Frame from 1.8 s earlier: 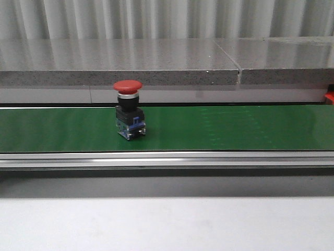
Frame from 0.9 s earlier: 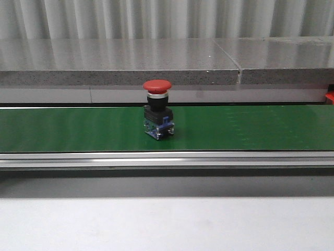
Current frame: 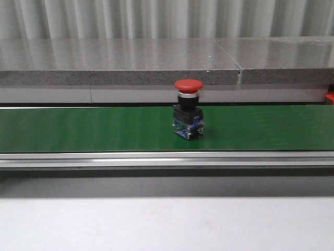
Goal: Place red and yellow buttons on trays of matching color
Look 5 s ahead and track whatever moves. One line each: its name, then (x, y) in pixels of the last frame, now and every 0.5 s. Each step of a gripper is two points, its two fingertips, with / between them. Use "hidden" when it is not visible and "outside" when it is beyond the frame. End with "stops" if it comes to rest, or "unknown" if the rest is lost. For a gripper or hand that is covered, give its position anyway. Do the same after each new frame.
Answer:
red mushroom push button: (188, 109) (204, 109) (221, 109) (238, 109) (256, 108) (275, 108) (293, 108) (307, 105) hidden hidden hidden
robot's right gripper: outside outside outside outside outside outside (290, 74)/(321, 77) (293, 98)/(310, 97) outside outside outside

